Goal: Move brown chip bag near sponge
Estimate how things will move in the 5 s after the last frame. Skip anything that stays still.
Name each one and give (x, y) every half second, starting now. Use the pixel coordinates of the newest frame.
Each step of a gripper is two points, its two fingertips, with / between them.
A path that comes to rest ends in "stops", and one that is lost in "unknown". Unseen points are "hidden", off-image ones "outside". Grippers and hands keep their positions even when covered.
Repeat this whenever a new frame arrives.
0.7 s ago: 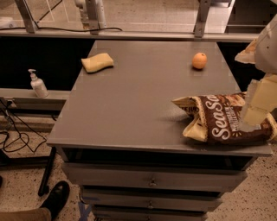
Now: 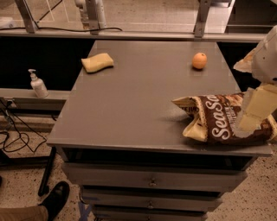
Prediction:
brown chip bag: (227, 118) (227, 118) (227, 118) (224, 112) (221, 107) (217, 100) (213, 88) (208, 77) (189, 60) (165, 45) (158, 44)
robot gripper: (235, 67)/(241, 135) (231, 83)/(233, 142) (228, 99)/(226, 149) (226, 96)/(225, 134) (225, 93)/(225, 119) (223, 88)/(223, 105) (219, 78)/(219, 94) (214, 68)/(214, 82) (196, 53)/(196, 65) (173, 41)/(172, 51) (167, 40)/(165, 49)

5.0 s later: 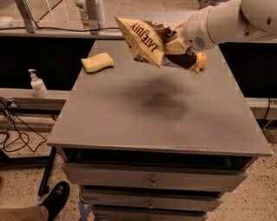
brown chip bag: (158, 44) (154, 40) (146, 38) (136, 40) (128, 45) (125, 49) (123, 52) (124, 55) stops
robot gripper: (167, 40)/(165, 49) (163, 37)/(162, 46) (156, 34)/(155, 43) (146, 34)/(146, 44) (137, 37)/(138, 48) (132, 40)/(135, 51) (130, 42)/(134, 54) (126, 40)/(134, 55) (129, 28)/(137, 62) (136, 14)/(141, 65) (145, 6)/(141, 58)

